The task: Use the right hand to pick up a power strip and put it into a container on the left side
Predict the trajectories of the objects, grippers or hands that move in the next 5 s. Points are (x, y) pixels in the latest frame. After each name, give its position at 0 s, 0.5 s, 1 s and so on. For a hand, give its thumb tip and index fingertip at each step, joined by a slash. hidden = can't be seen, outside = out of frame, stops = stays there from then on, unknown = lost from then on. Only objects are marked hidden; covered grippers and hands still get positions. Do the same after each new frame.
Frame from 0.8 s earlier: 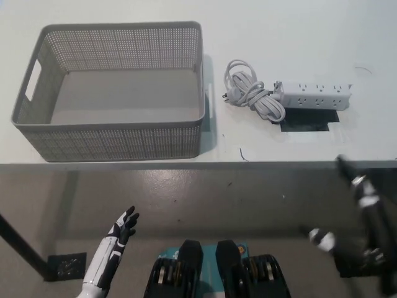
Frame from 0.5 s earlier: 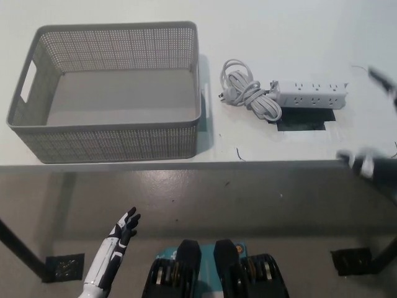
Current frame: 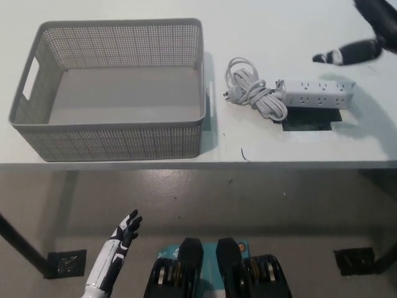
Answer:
white power strip with bundled cord: (290, 93) (290, 93) (290, 93) (290, 94) (289, 95) (289, 87) (289, 84) (279, 49) (272, 9) (189, 8) (114, 45)
left robot hand: (136, 234)/(136, 210) (139, 234)/(139, 210) (144, 232)/(146, 209) (150, 232)/(153, 210) (152, 238)/(158, 210) (155, 235)/(161, 204) (155, 232)/(162, 203) (154, 227)/(162, 198) (153, 228)/(161, 199) (156, 228)/(164, 201) (163, 227)/(171, 199)
right robot hand: (313, 59)/(341, 0) (299, 85)/(296, 30) (309, 87)/(303, 38) (311, 118)/(303, 72) (303, 114)/(305, 74) (298, 102)/(307, 75) (297, 98)/(307, 75) (277, 58)/(293, 36) (265, 12)/(282, 0) (181, 9)/(194, 0) (115, 55)/(119, 22)

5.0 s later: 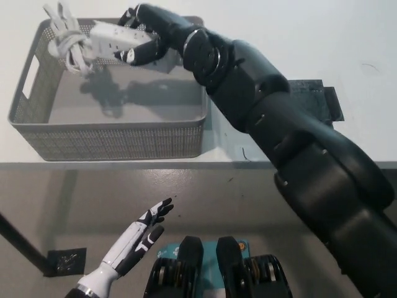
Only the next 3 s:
white power strip with bundled cord: (114, 45) (131, 101) stops
left robot hand: (163, 227)/(171, 199) (169, 223)/(177, 195) (170, 221)/(180, 194) (170, 222)/(180, 196) (170, 224)/(179, 201) (171, 225)/(179, 205) (172, 227)/(181, 207)
right robot hand: (115, 55)/(119, 22) (146, 86)/(140, 28) outside (324, 63)/(350, 0) (310, 163)/(325, 95) (273, 260)/(283, 185) (245, 290)/(259, 212)

